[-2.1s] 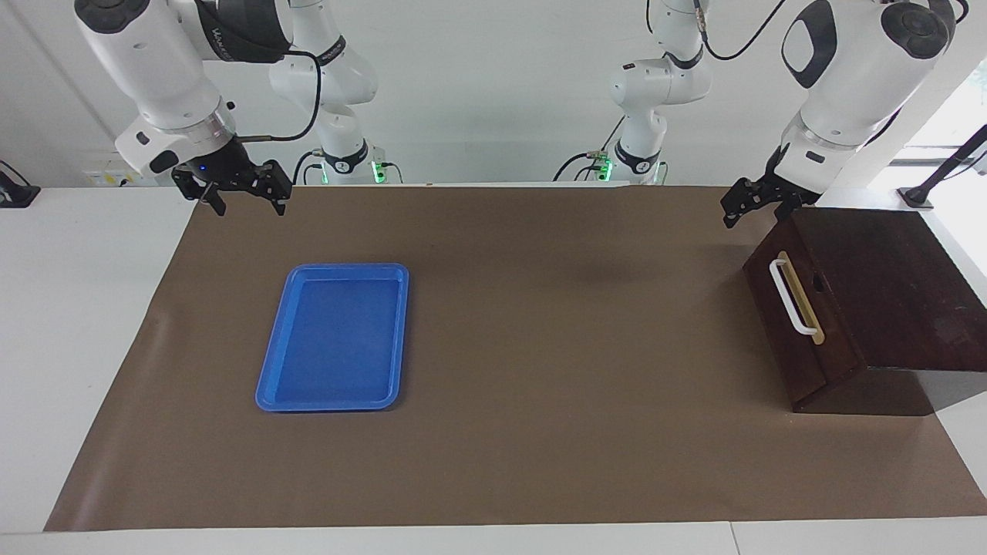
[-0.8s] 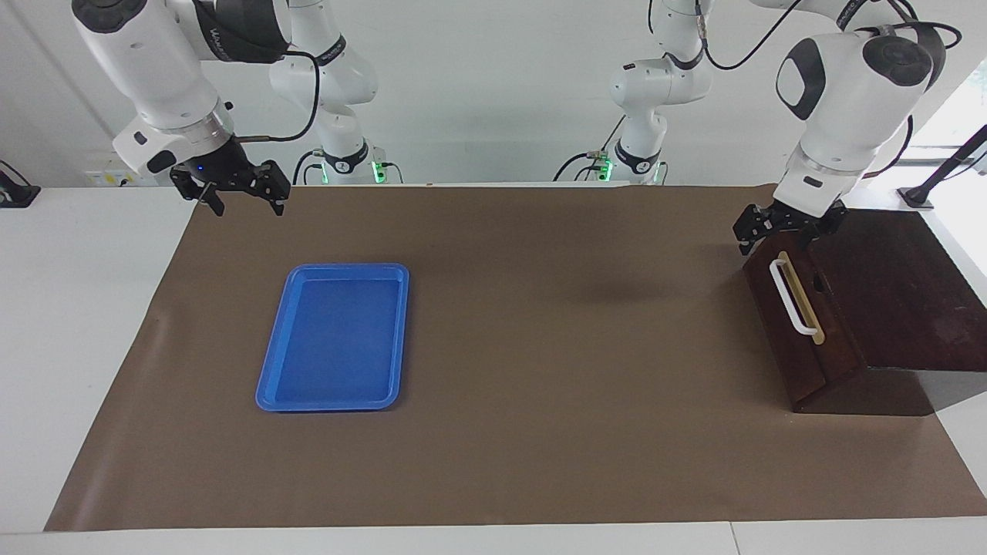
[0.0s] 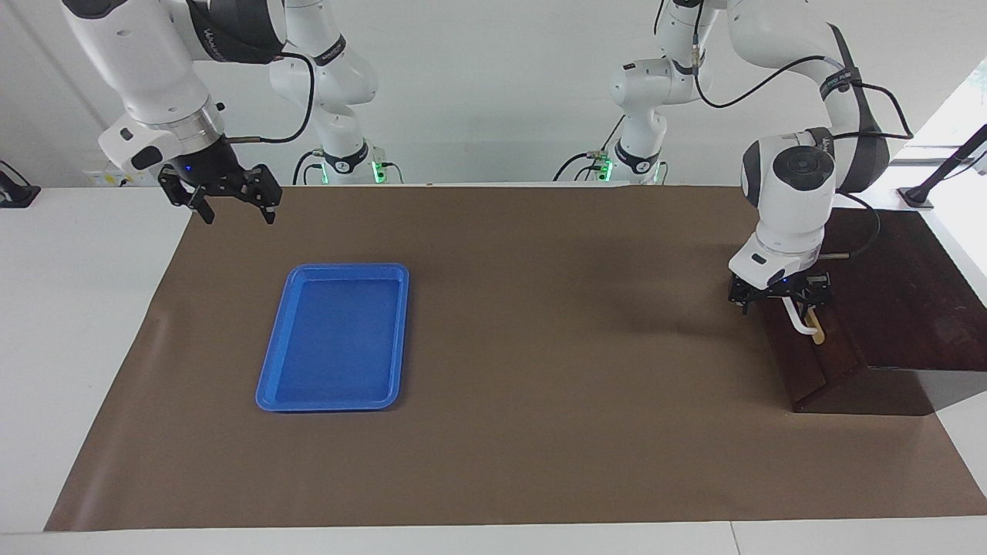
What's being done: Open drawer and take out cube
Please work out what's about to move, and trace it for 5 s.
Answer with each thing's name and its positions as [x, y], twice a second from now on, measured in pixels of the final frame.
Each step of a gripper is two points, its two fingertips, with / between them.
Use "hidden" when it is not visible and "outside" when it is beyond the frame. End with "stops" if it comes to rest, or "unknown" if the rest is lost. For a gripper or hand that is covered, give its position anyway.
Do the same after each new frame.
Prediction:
wooden drawer with white handle: [859, 305] [859, 305] [859, 305] [830, 305] [779, 305] stops
robot's left gripper: [748, 312]/[802, 313] [748, 312]/[801, 314] [752, 312]/[804, 313] [728, 319]/[778, 315] [651, 313]/[698, 308] [674, 293]/[721, 281] [792, 292]/[817, 260] [795, 309]/[782, 268] [787, 300]/[767, 262] [782, 304]/[760, 267] [774, 301]/[758, 277]
robot's right gripper: [211, 220]/[268, 220] [202, 220]/[259, 221] [199, 220]/[256, 221] [200, 220]/[257, 220] [197, 219]/[254, 219] [197, 219]/[254, 219] [200, 220]/[257, 219] [209, 221]/[264, 219] [256, 213]/[302, 219] [316, 205]/[352, 220] [339, 208]/[370, 227]

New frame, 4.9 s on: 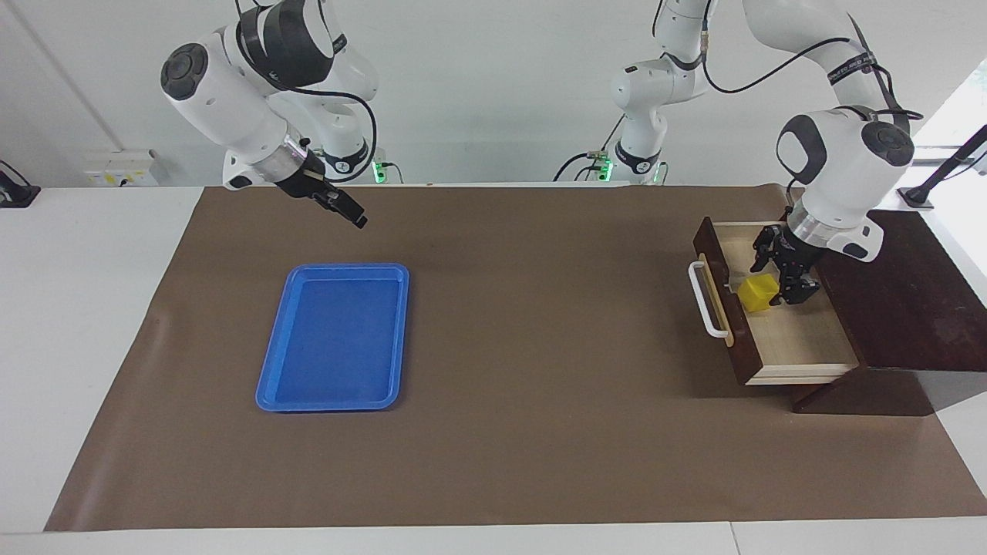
yellow cube: [757, 293] [757, 277] [708, 268] [579, 251] [516, 237] [506, 238] stops
robot's left gripper: [777, 303]/[757, 272] [780, 288]/[766, 266] [724, 279]/[706, 256] [593, 263]/[580, 241] [523, 249]/[515, 228] [520, 251]/[511, 230] [521, 252]/[513, 231] stops
robot's right gripper: [331, 206]/[362, 224] [365, 216]/[392, 237] [378, 219]/[405, 241] [391, 227]/[413, 252] [432, 242]/[450, 271] [456, 241]/[469, 274] [480, 229]/[493, 263] [495, 225]/[508, 260] [495, 228]/[509, 263] [502, 238]/[509, 259] [502, 239]/[509, 260]

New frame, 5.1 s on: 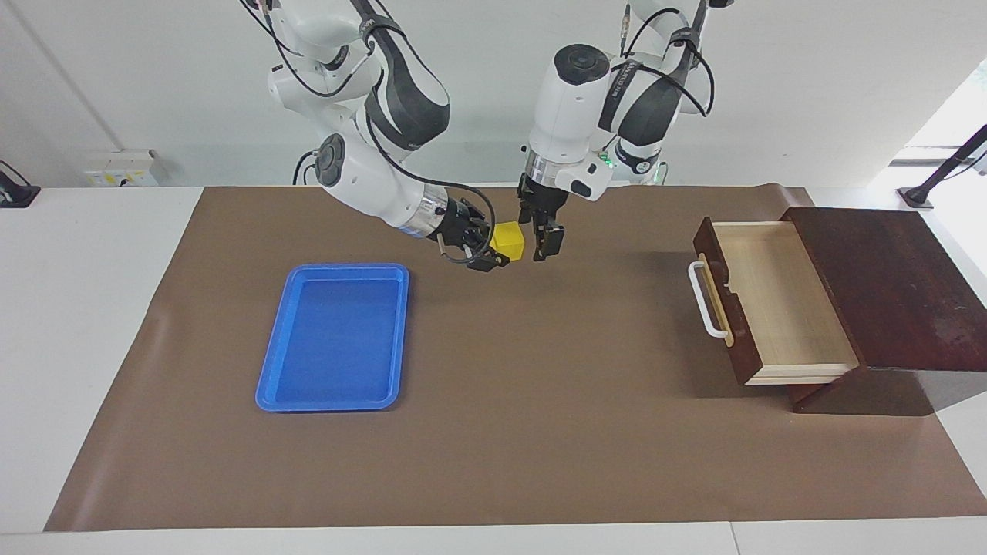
yellow cube: [506, 240] [442, 275] [387, 325] [367, 357] stops
wooden drawer with white handle: [779, 305] [779, 305] [779, 305] [781, 305] [801, 305] [850, 305] [859, 305] stops
robot's left gripper: [539, 260]/[524, 227] [649, 296]/[630, 258] [706, 309]/[688, 271] [729, 314]/[709, 277] [753, 314]/[733, 276] [818, 308]/[792, 272] [819, 309]/[799, 272] [741, 257]/[756, 223] [715, 210]/[761, 197] [739, 205]/[788, 198] [732, 204]/[781, 198]
robot's right gripper: [499, 241]/[505, 263] [443, 271]/[444, 294] [386, 326]/[382, 351] [369, 354]/[366, 377] [366, 358]/[363, 381] [366, 357]/[364, 380] [364, 348]/[360, 385] [346, 319]/[352, 356] [272, 267]/[313, 279] [226, 215]/[282, 210] [217, 205]/[271, 203]

